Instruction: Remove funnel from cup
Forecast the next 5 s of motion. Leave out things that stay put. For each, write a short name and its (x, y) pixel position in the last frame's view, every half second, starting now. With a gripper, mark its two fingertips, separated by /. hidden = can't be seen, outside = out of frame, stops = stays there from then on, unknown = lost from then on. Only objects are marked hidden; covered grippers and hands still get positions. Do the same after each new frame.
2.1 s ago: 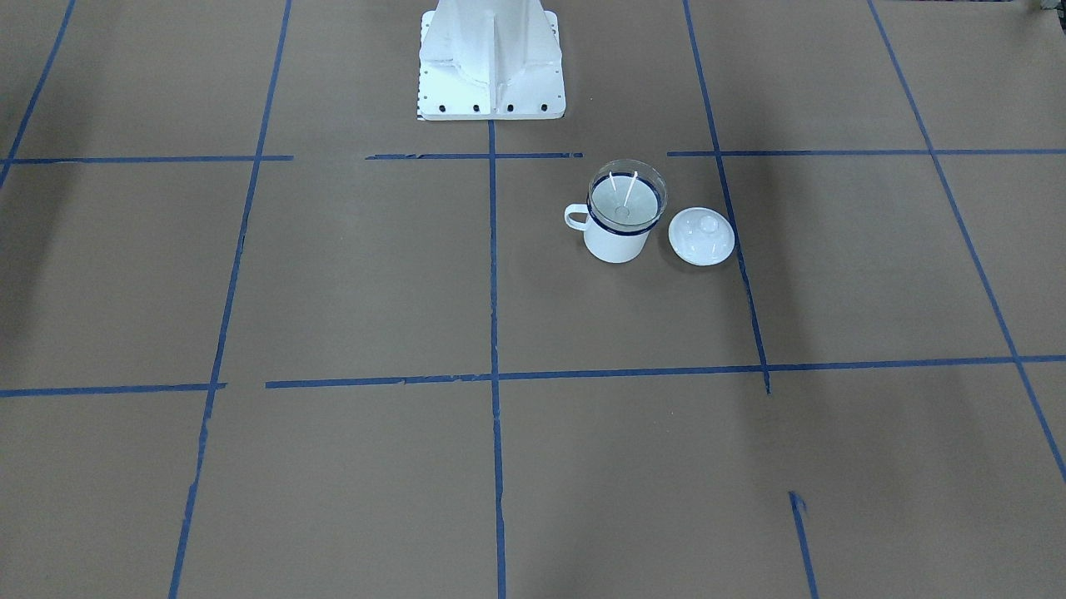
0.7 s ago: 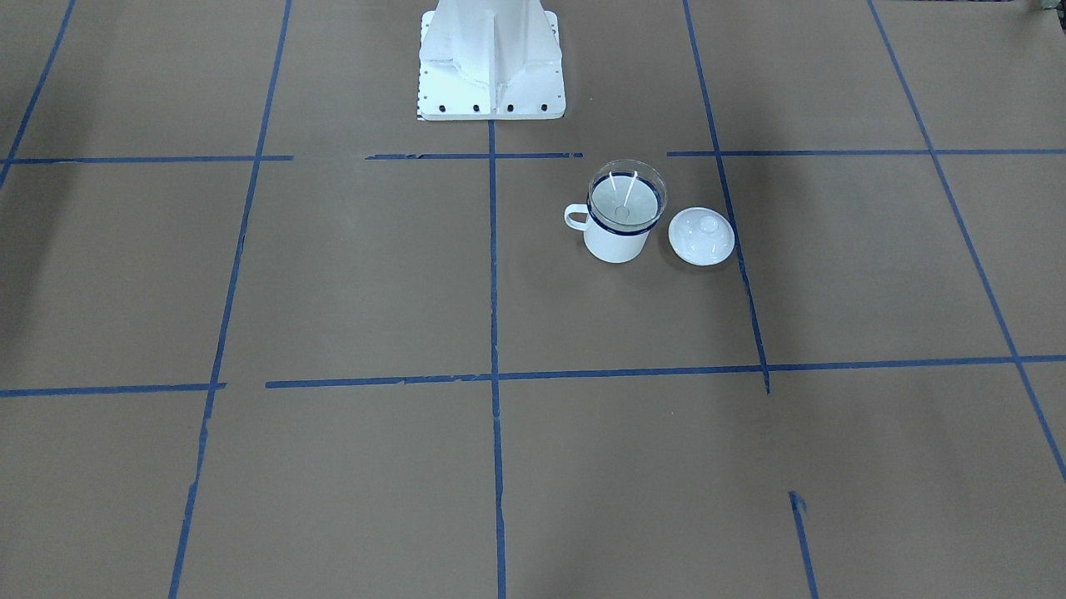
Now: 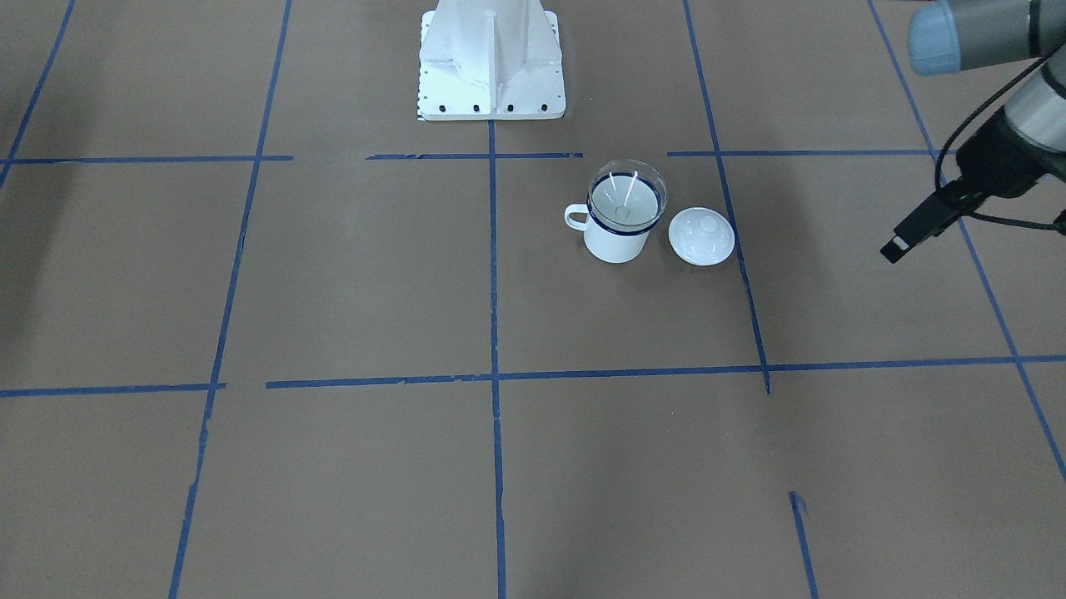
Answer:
clear plastic funnel: (626, 196) (626, 196) (626, 196) (626, 196) (626, 196) (628, 194) (645, 241) (672, 317) (687, 372) (691, 409) (690, 427)
robot's left gripper: (930, 233)/(890, 257) (730, 198)/(686, 231) (646, 195)/(606, 229) (637, 206)/(603, 236) (623, 213)/(603, 229) (607, 217)/(605, 219) (634, 227)/(632, 229) (681, 298)/(680, 299) (702, 410)/(701, 411) (715, 442)/(715, 443) (695, 433)/(695, 434)

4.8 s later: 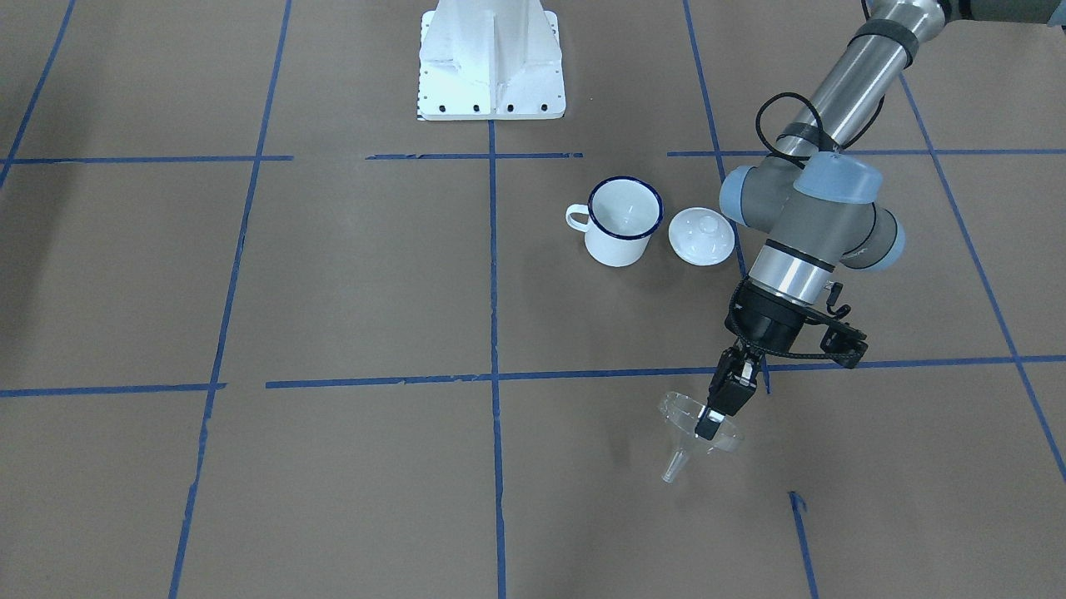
white round lid: (701, 236) (701, 236) (701, 236) (701, 236) (701, 236) (701, 236) (701, 236) (701, 236) (701, 236) (685, 223) (668, 208)
robot's left gripper: (702, 437)/(702, 438) (688, 428)/(688, 429) (687, 418)/(686, 429) (713, 344)/(703, 367) (756, 269)/(732, 301) (740, 233)/(711, 267) (720, 217)/(691, 248) (716, 214)/(691, 240) (709, 221)/(697, 234) (720, 198)/(708, 211) (701, 178)/(688, 192)

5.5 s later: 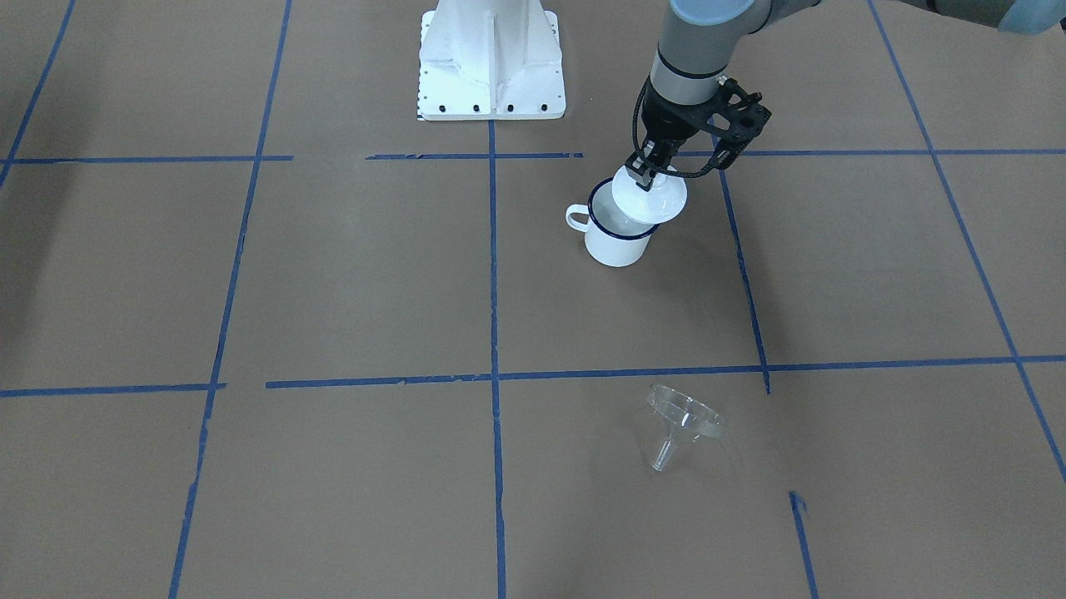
white round lid: (650, 193) (635, 192) (628, 193) stops
robot's left gripper: (657, 173)/(643, 188) (641, 172)/(627, 187) (633, 174)/(619, 188) (633, 176)/(618, 191) (633, 180)/(619, 194) (633, 181)/(619, 195) (635, 183)/(620, 197) (647, 169)/(609, 205) (654, 169)/(613, 205) (760, 195)/(706, 224) (1010, 208)/(938, 228)

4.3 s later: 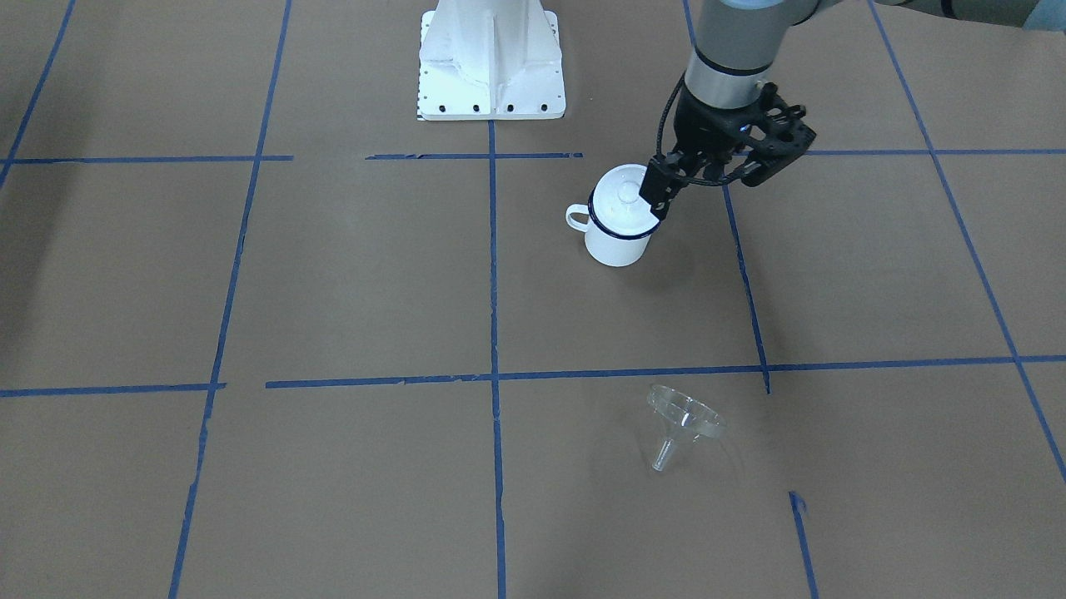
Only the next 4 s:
robot's left gripper: (708, 184)/(659, 216) (913, 209)/(849, 233) outside outside outside outside outside outside outside

